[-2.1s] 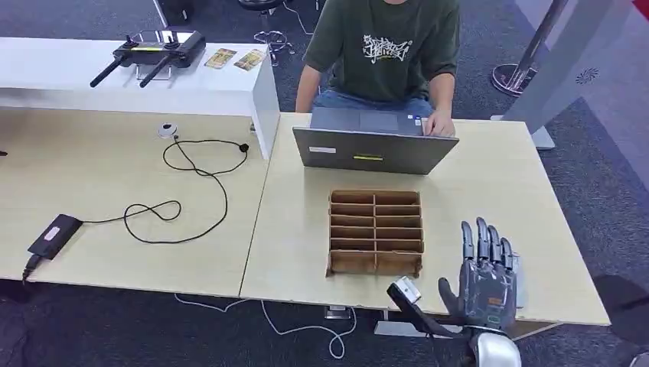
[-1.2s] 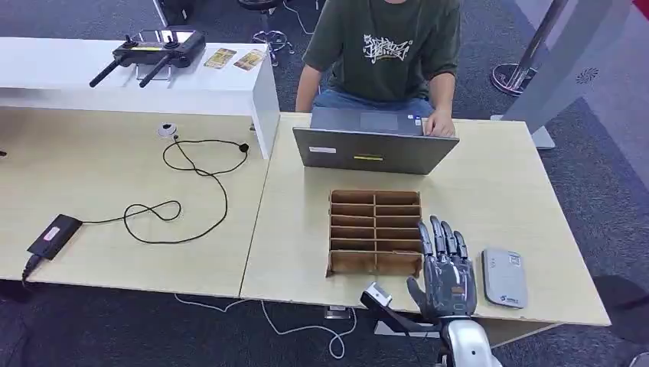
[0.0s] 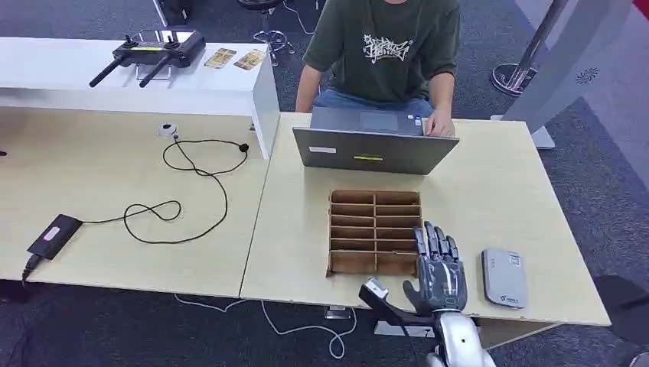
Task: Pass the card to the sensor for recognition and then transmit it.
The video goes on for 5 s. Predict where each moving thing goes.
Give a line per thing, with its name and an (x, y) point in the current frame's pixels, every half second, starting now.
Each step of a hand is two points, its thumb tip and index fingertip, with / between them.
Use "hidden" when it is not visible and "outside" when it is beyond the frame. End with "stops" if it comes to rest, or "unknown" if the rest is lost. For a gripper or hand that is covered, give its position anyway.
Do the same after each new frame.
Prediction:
robot hand: (407, 282)/(417, 229) (406, 270)/(416, 212) (401, 265)/(411, 210) (402, 270)/(411, 213) (408, 277)/(419, 220) (403, 277)/(411, 221) (400, 274)/(407, 221) (402, 271)/(410, 217) (405, 273)/(413, 217) (406, 276)/(416, 220) (407, 277)/(417, 221)

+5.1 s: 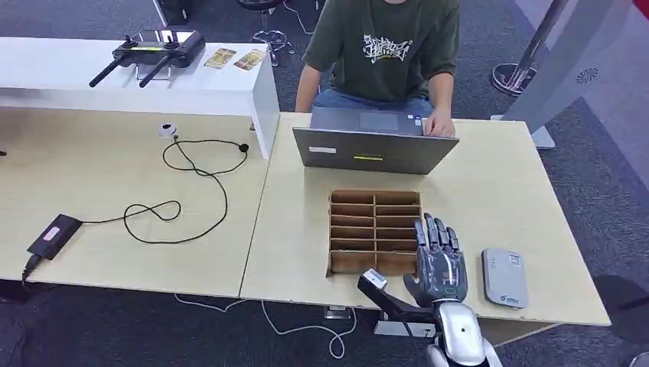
yellow printed card: hidden hidden (407, 255) (417, 253) (457, 240) (516, 236) (558, 242) (585, 233) (580, 204) (572, 182) (551, 156)
robot hand: (408, 277)/(418, 221) (414, 259)/(415, 240) (414, 258)/(415, 250) (424, 254)/(425, 246) (468, 237)/(465, 226) (536, 239)/(528, 227) (581, 250)/(583, 240) (604, 242)/(606, 231) (602, 212)/(604, 201) (592, 189)/(590, 177) (570, 160)/(565, 148)
human hand: (426, 131)/(431, 136) (426, 131)/(431, 136) (426, 131)/(431, 136) (426, 131)/(431, 136) (426, 131)/(431, 136) (426, 131)/(431, 136) (426, 131)/(431, 136) (427, 131)/(432, 136) (436, 126)/(440, 132) (464, 109)/(464, 115) (477, 94)/(474, 103)

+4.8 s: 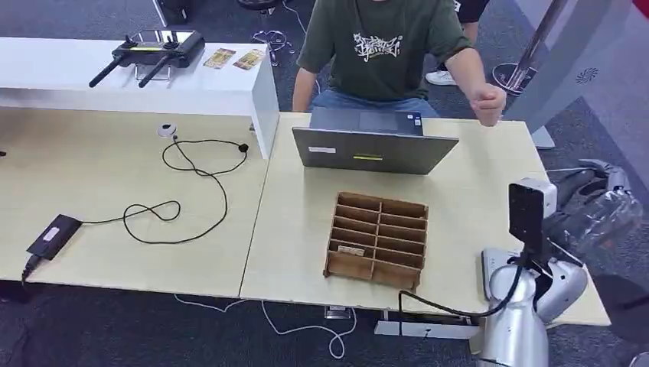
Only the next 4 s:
yellow printed card: (567, 169) (526, 135) (486, 101) (453, 72) (424, 75) (416, 82) (349, 73) (284, 65) (246, 62)
robot hand: (586, 175)/(581, 162) (545, 138)/(541, 126) (504, 101)/(501, 90) (474, 70)/(469, 62) (443, 72)/(441, 62) (430, 81)/(433, 65) (423, 91)/(441, 43) (419, 96)/(446, 29) (419, 94)/(447, 27)
human hand: (482, 98)/(479, 105) (470, 88)/(467, 100) (459, 78)/(454, 95) (439, 66)/(438, 84) (417, 59)/(409, 86) (410, 67)/(405, 89) (352, 62)/(352, 77) (294, 53)/(298, 63) (259, 43)/(264, 52)

